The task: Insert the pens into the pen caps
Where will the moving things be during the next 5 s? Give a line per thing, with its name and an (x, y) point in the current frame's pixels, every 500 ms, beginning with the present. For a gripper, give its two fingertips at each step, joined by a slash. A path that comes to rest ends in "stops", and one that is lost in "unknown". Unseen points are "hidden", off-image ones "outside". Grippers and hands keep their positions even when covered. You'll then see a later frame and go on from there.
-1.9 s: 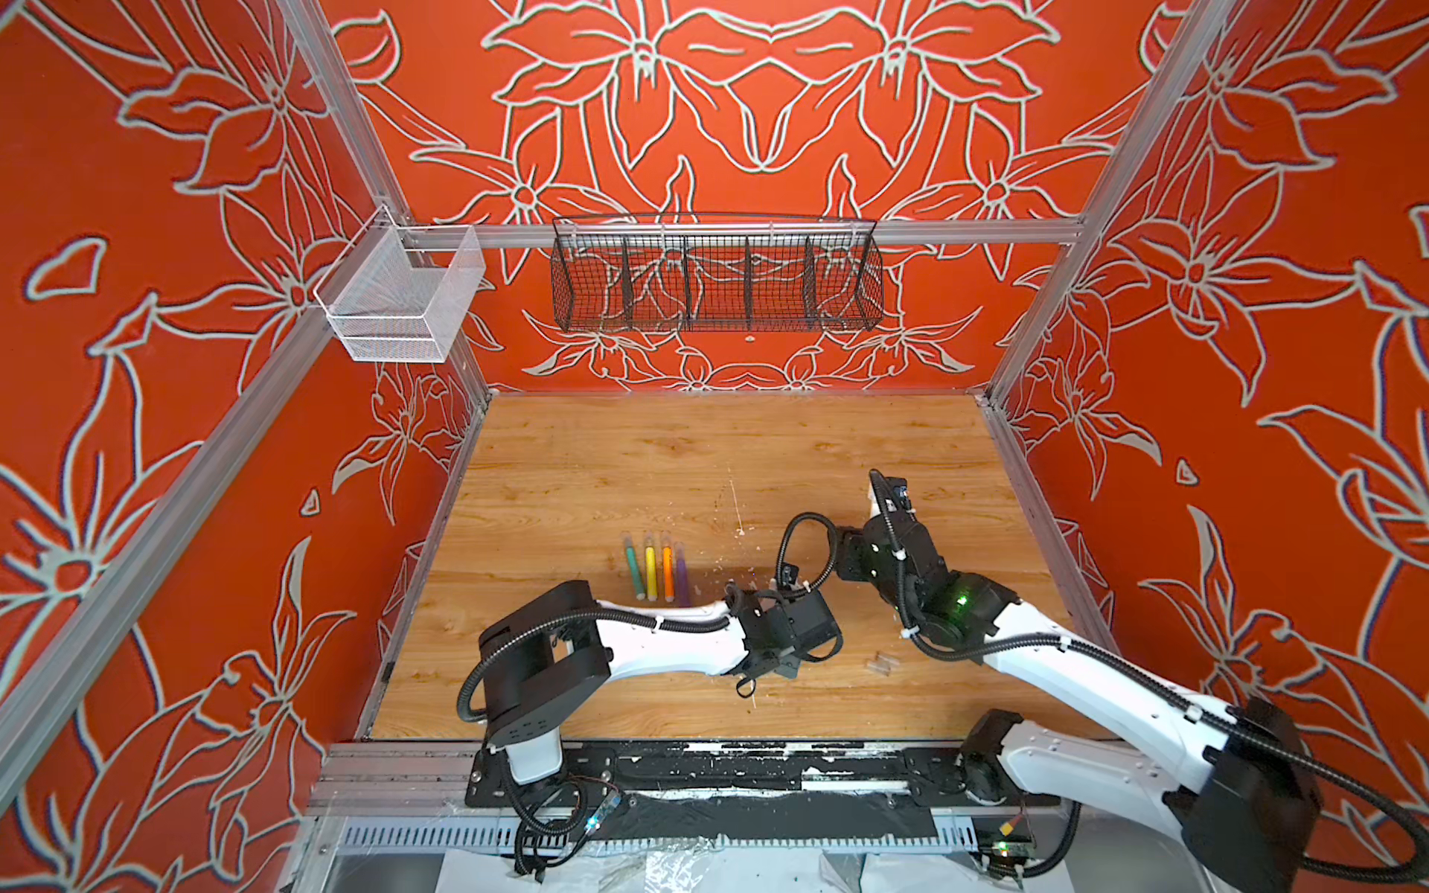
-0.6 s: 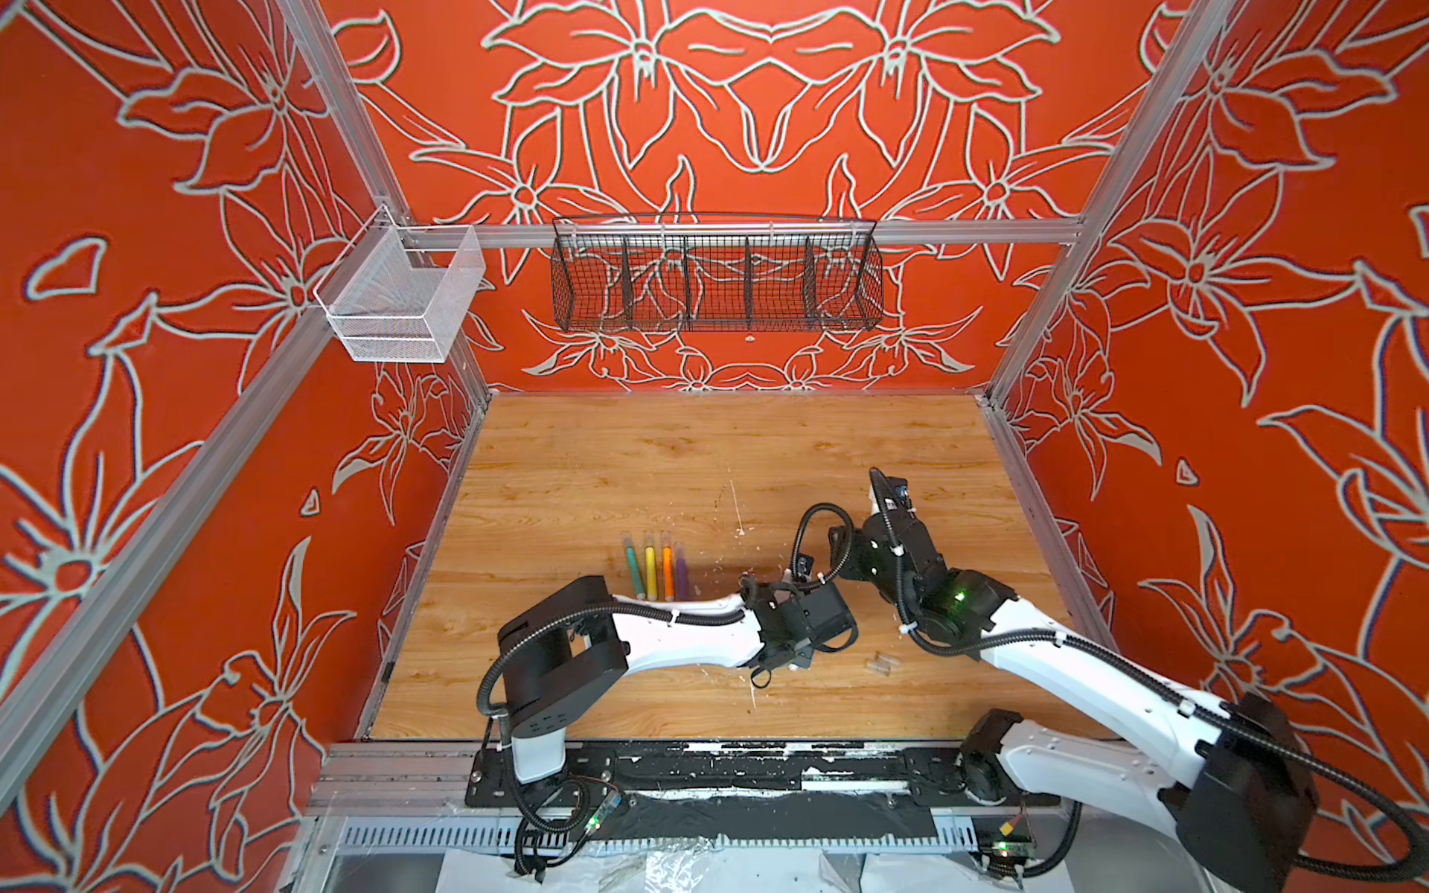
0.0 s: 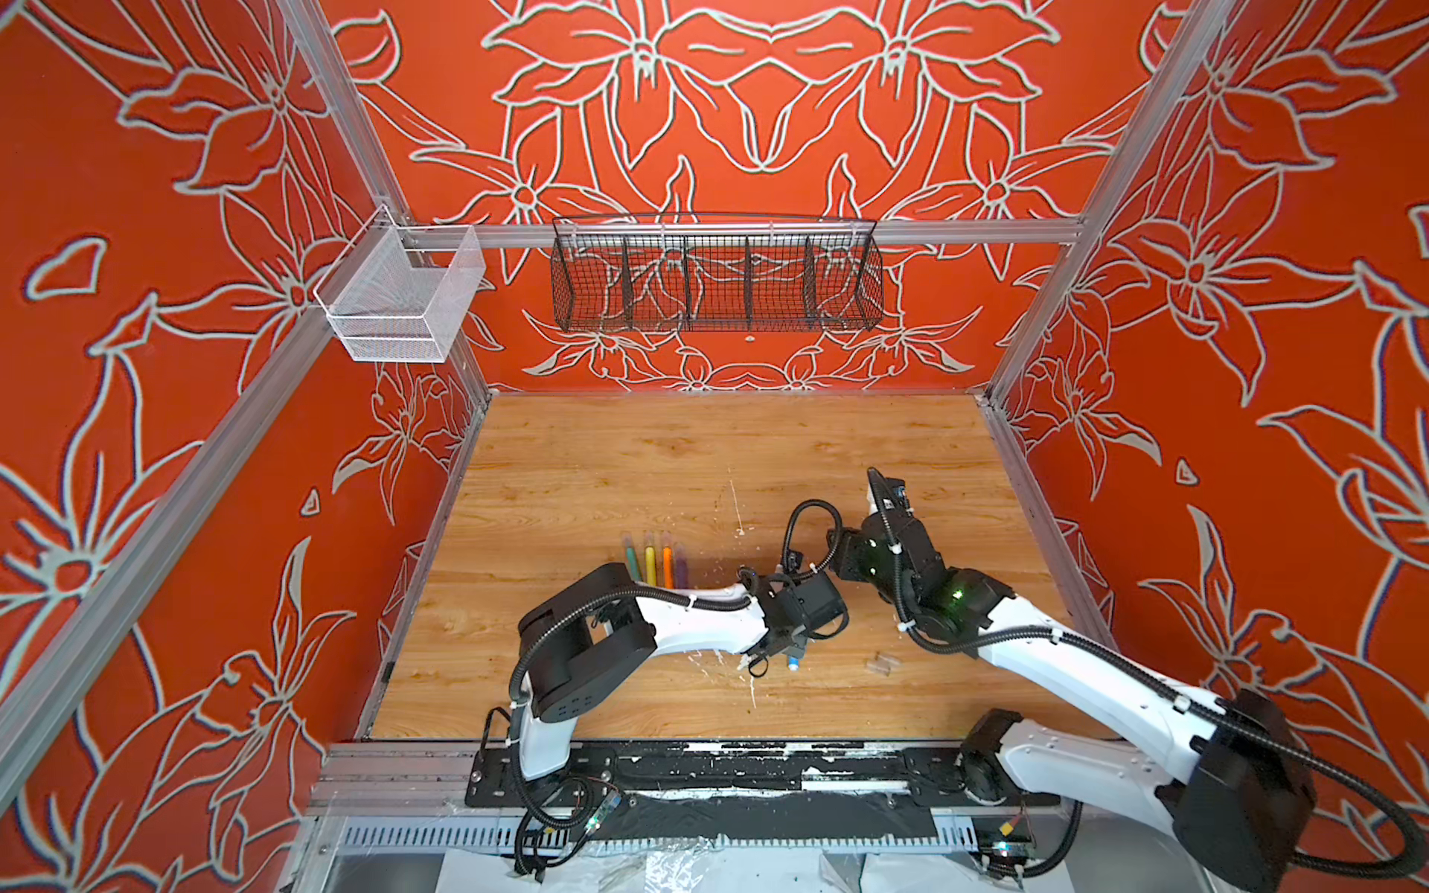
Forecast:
robot's left gripper: (771, 620)/(782, 624) (776, 616)/(782, 618) (758, 605)/(764, 607) (743, 571)/(749, 573) (771, 572)/(776, 575) (780, 579)/(785, 583) (783, 582)/(788, 585) (782, 580)/(786, 583) (781, 576)/(788, 581) stops
robot's right gripper: (831, 532)/(865, 536) (831, 532)/(865, 537) (839, 527)/(872, 534) (829, 528)/(860, 533) (786, 539)/(811, 536) (780, 546)/(797, 545) stops

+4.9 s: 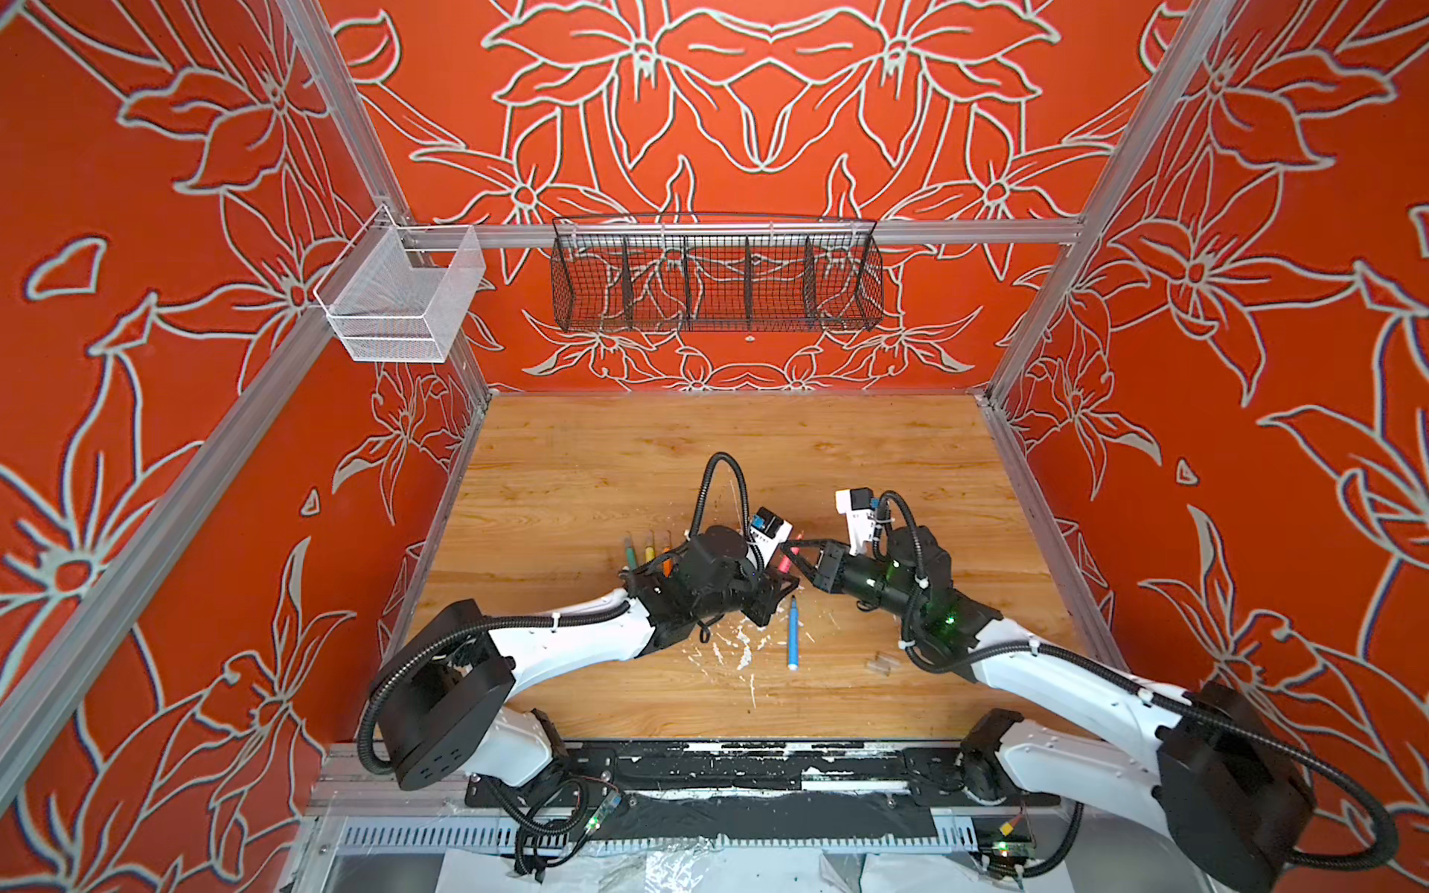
pink pen: (779, 569) (777, 563) (758, 546) (725, 531) (711, 531) stops
robot's left gripper: (789, 575)/(795, 580) (792, 580)/(798, 585) (767, 563)/(773, 566) (728, 547)/(735, 549) (715, 544)/(722, 546) stops
robot's right gripper: (782, 546)/(786, 547) (785, 546)/(788, 547) (801, 532)/(818, 535) (853, 601)/(875, 609) (886, 647)/(911, 655) (881, 671)/(906, 677) (864, 670)/(896, 677) (844, 663)/(876, 671) (818, 661)/(846, 670) (817, 636)/(842, 640) (824, 644)/(851, 643)

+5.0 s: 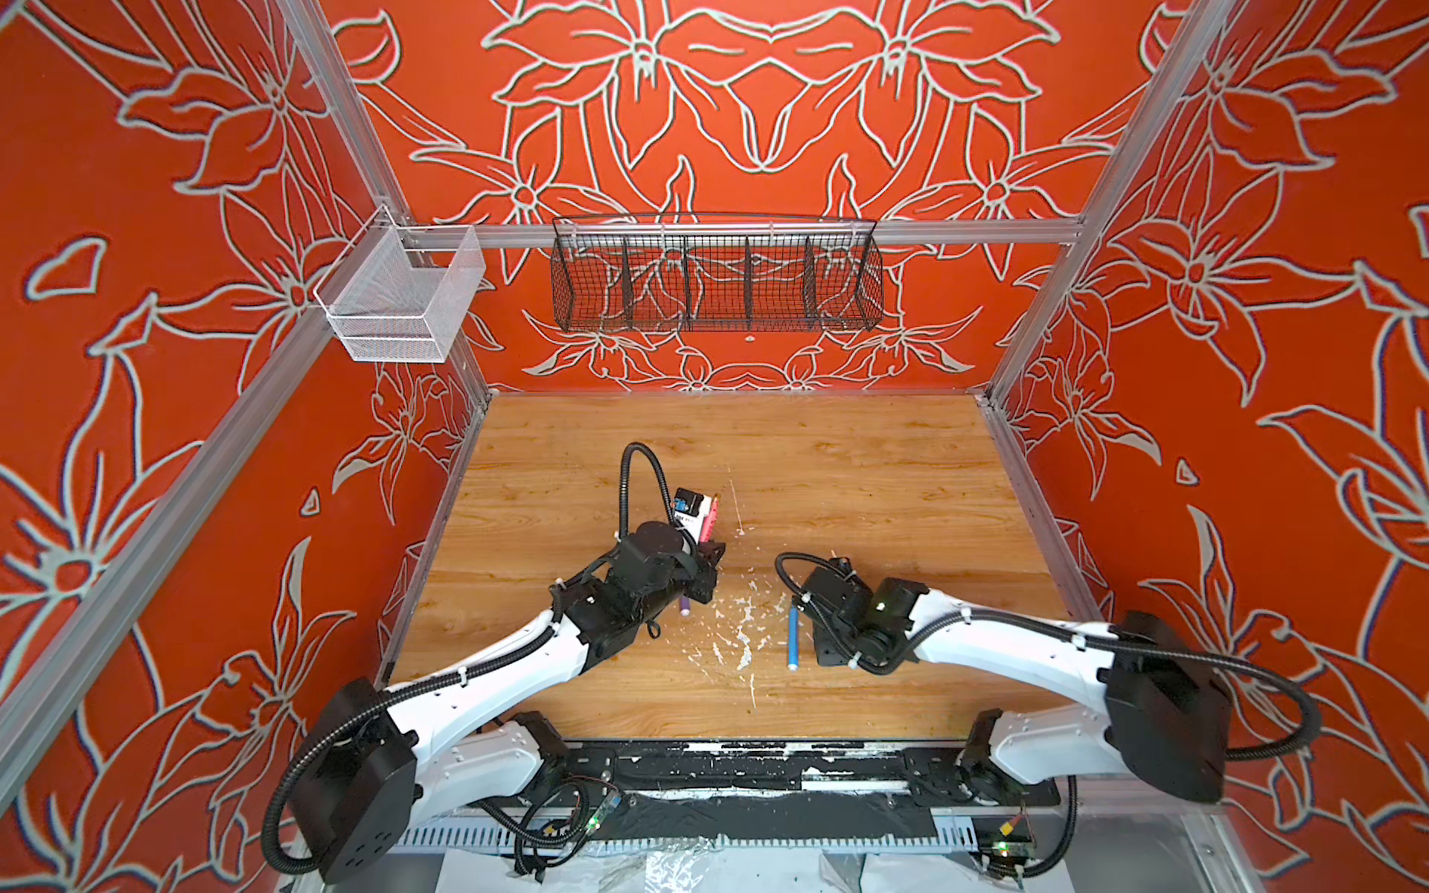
pink pen: (708, 529) (708, 530) (708, 531) (708, 531) (708, 531) (712, 533) (728, 543) (756, 563) (777, 574) stops
clear pen cap: hidden hidden hidden hidden hidden hidden (834, 546) (815, 527) (804, 523) (795, 526) (789, 528)
robot's left gripper: (714, 542)/(721, 545) (715, 544)/(722, 547) (715, 544)/(722, 547) (715, 544)/(722, 547) (718, 545)/(725, 547) (725, 548)/(732, 550) (744, 563)/(751, 564) (776, 588)/(781, 590) (798, 602)/(803, 605) stops
robot's right gripper: (824, 644)/(851, 643) (819, 648)/(838, 646) (822, 649)/(837, 648) (828, 653)/(837, 652) (828, 637)/(837, 637) (837, 521)/(844, 524) (836, 526)/(843, 528) (813, 515)/(817, 517) (800, 516)/(803, 518) stops

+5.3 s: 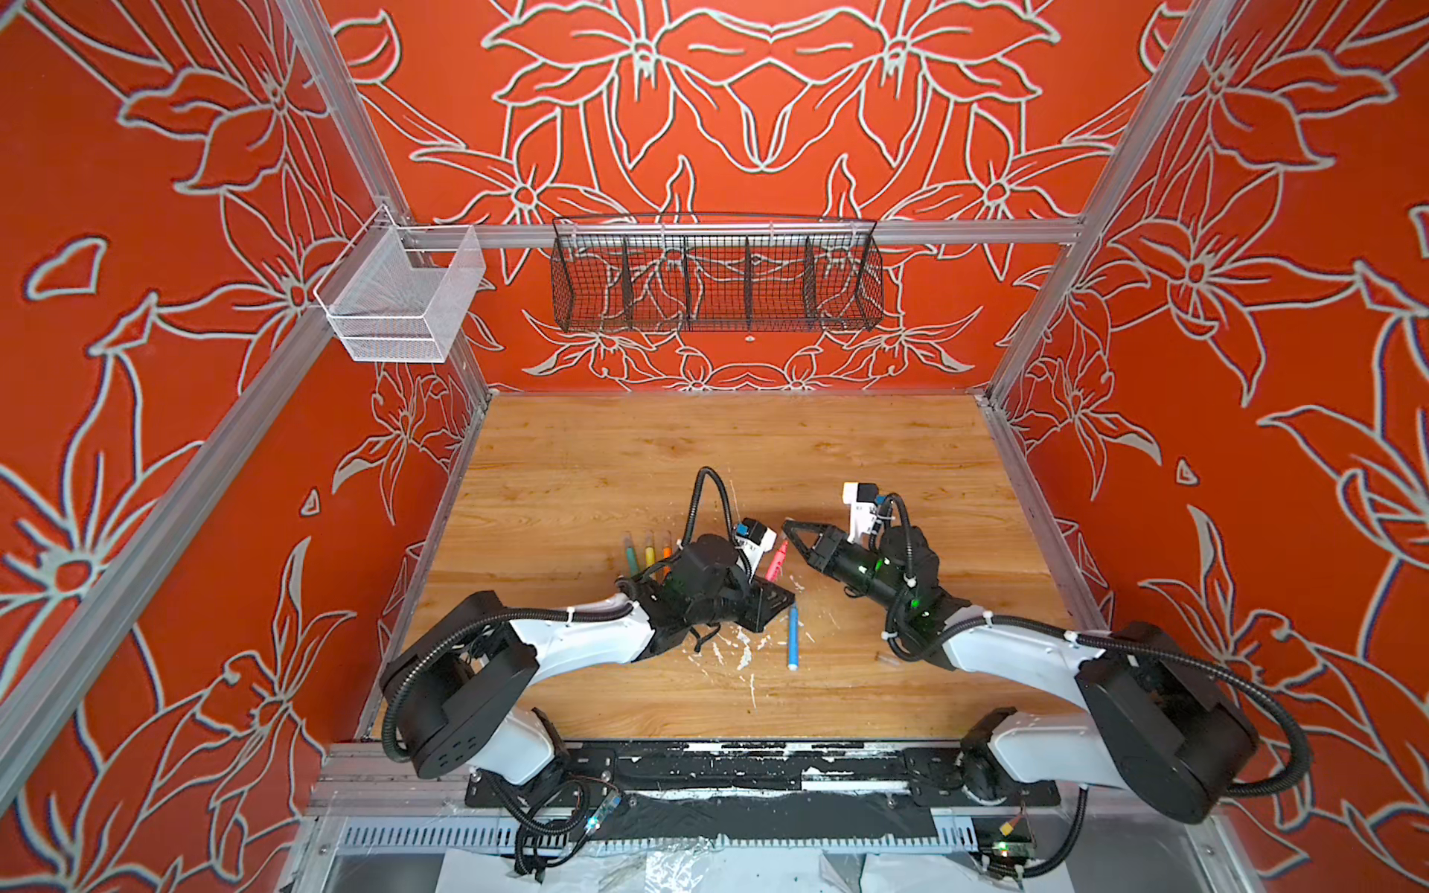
robot's right gripper: (783, 526)/(786, 528) (787, 521)/(790, 523) (796, 519)/(799, 521) (795, 523)/(798, 525) (802, 522)/(805, 524) (812, 522)/(815, 524) (817, 521)/(819, 523) (809, 527)/(811, 529) (799, 528)/(801, 530) (785, 515)/(787, 517) (761, 532)/(765, 533)

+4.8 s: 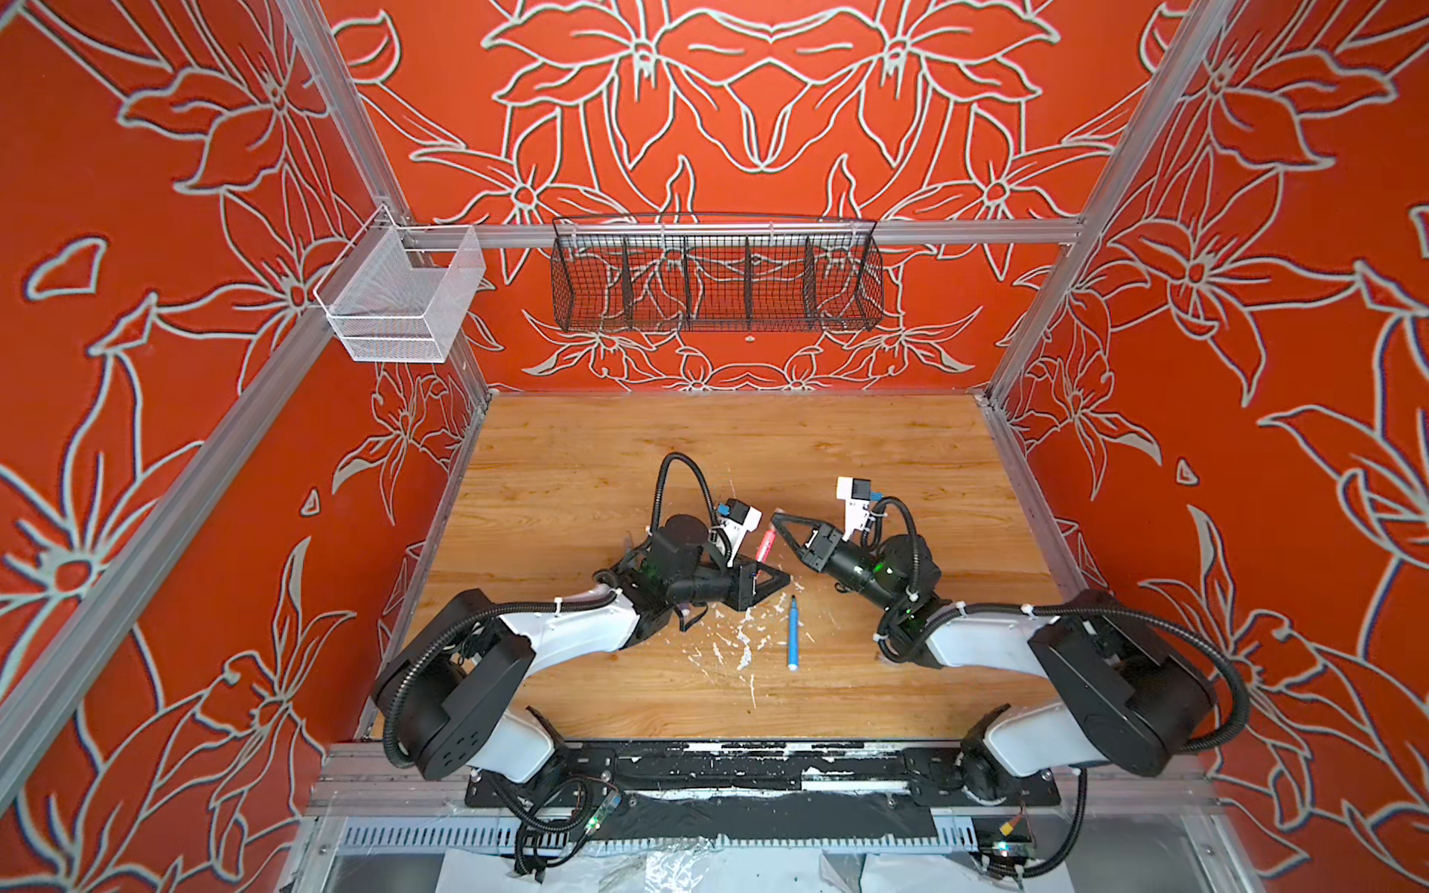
pink pen: (761, 551) (757, 542) (765, 549) (777, 560) (779, 562) (782, 562) (786, 549) (778, 551) (766, 545) (716, 526) (685, 558)
clear pen cap: (775, 520) (770, 507) (781, 516) (793, 531) (795, 533) (800, 530) (801, 518) (794, 520) (784, 516) (725, 491) (692, 525)
robot's left gripper: (782, 576)/(786, 578) (779, 563)/(784, 565) (794, 576)/(798, 580) (794, 582)/(799, 587) (797, 582)/(802, 586) (800, 582)/(805, 587) (803, 560)/(807, 565) (795, 565)/(799, 570) (782, 558)/(786, 563) (745, 504)/(750, 507) (700, 578)/(707, 579)
robot's right gripper: (771, 519)/(773, 521) (770, 529)/(777, 529) (789, 525)/(798, 524) (798, 522)/(805, 521) (792, 525)/(799, 523) (794, 522)/(796, 521) (799, 509)/(802, 509) (790, 514)/(793, 513) (779, 508)/(782, 508) (752, 523)/(764, 520) (842, 509)/(882, 513)

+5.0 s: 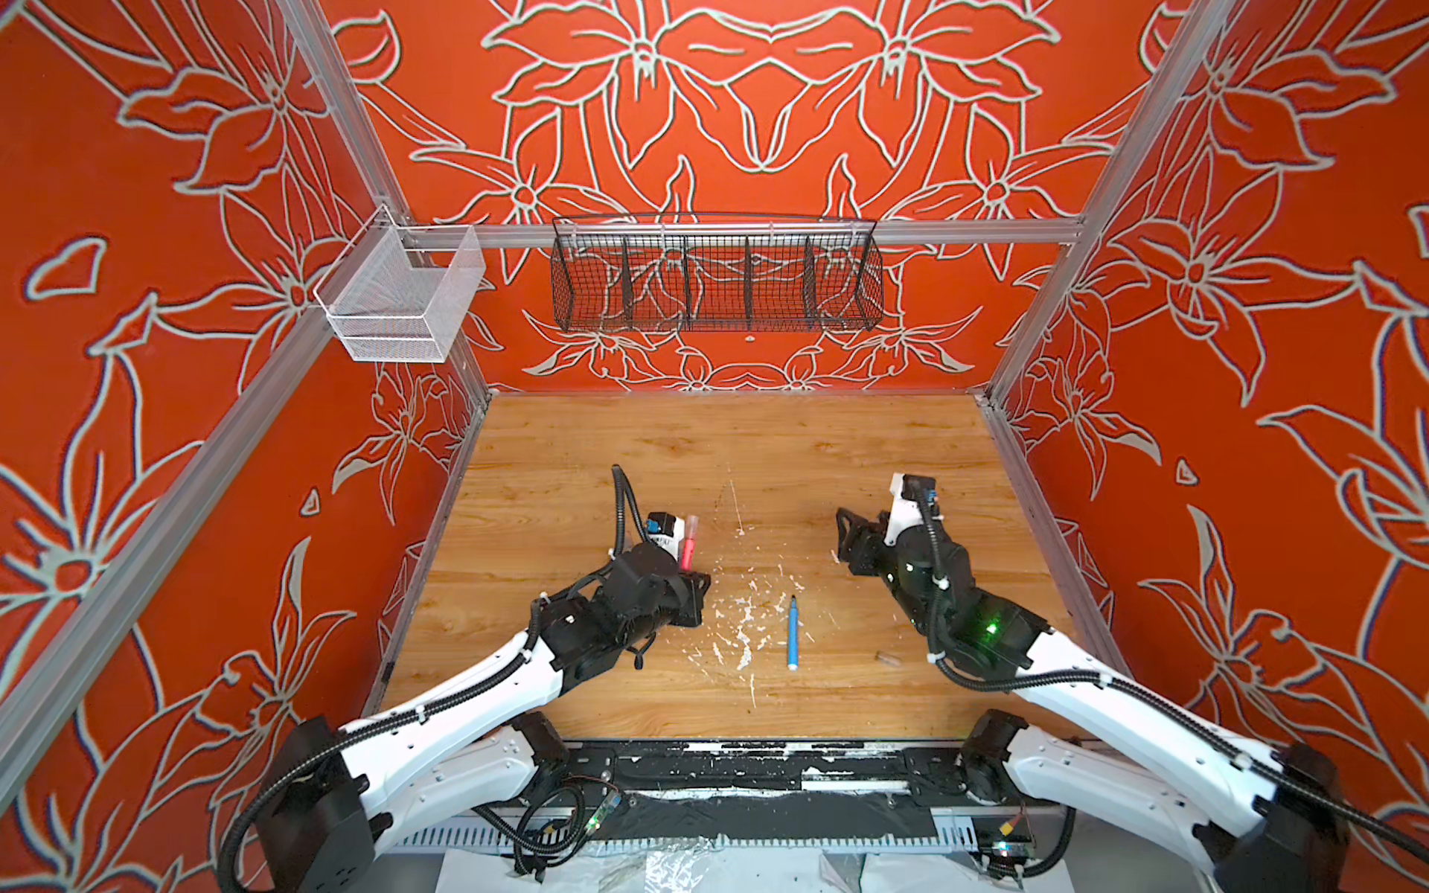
pink pen: (685, 558) hidden hidden hidden (699, 594) stops
clear pen cap: (692, 525) hidden hidden hidden (703, 565) (703, 565) (703, 565) (703, 565) (703, 565) hidden hidden
blue pen: (793, 632) (793, 632) (793, 632) (793, 632) (793, 632) hidden hidden hidden hidden (737, 540) (732, 545)
robot's left gripper: (700, 579)/(707, 579) (699, 605)/(707, 606) (701, 596)/(708, 598) (693, 591)/(709, 594) (746, 616)/(764, 624) (786, 643)/(804, 652) (786, 641)/(800, 647) (792, 636)/(796, 638) (773, 623)/(779, 625) (732, 555)/(737, 556) (728, 559)/(732, 561)
robot's right gripper: (842, 509)/(882, 513) (850, 515)/(895, 518) (851, 514)/(895, 517) (854, 512)/(898, 516) (866, 508)/(909, 514) (879, 513)/(919, 524) (877, 513)/(917, 523) (876, 513)/(916, 524) (875, 513)/(915, 524) (860, 518)/(893, 525) (807, 522)/(837, 521)

